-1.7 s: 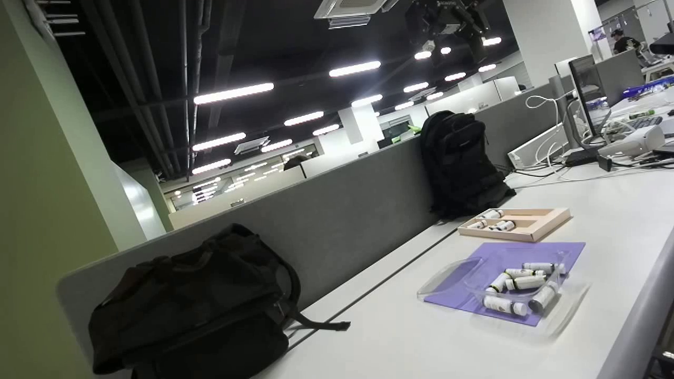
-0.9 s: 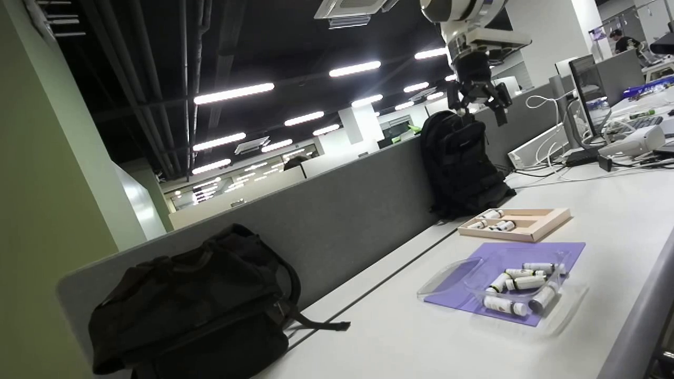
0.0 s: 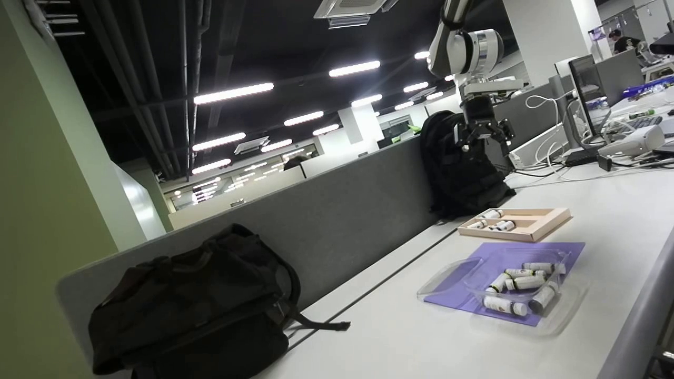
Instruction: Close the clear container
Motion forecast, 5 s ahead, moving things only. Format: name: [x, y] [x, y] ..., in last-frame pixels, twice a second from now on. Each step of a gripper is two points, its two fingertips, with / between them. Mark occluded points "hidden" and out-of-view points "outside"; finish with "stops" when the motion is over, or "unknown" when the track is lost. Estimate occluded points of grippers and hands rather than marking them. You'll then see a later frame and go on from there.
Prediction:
gripper: [505, 156]/[473, 159] [492, 180]/[464, 178] [483, 226]/[455, 219] [476, 246]/[449, 240] [480, 252]/[453, 248] [484, 257]/[457, 253] [482, 259]/[454, 253] [475, 260]/[445, 253] [471, 262]/[440, 255] stops

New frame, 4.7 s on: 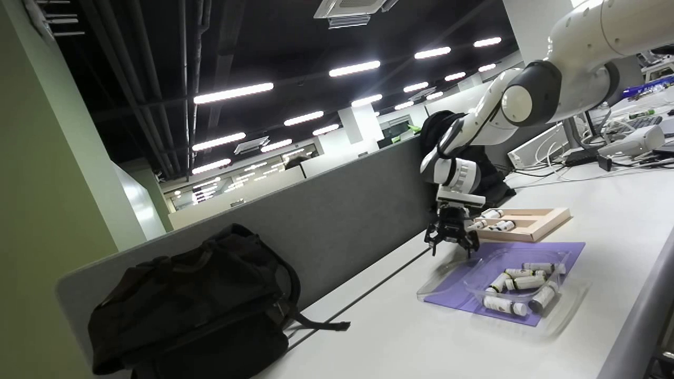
gripper: [468, 262]/[437, 256] [471, 262]/[439, 256] [480, 260]/[447, 253] [487, 263]/[455, 256] [487, 263]/[455, 256] [486, 266]/[456, 259] [476, 269]/[448, 259] [469, 272]/[442, 262] [459, 270]/[434, 257] [452, 255]/[428, 236] [449, 239]/[424, 216]

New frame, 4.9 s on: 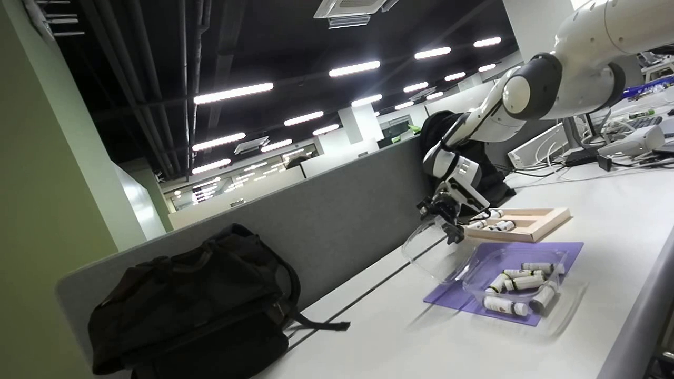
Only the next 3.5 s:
clear plastic clamshell container: [496, 277] [500, 275] [504, 273] [513, 279] [521, 285] stops
gripper: [450, 243]/[426, 220] [449, 235]/[421, 214] [461, 237]/[427, 222] [494, 233]/[452, 227] [495, 209]/[451, 209] [497, 192]/[459, 198] [501, 175]/[480, 189] [486, 175]/[474, 191]

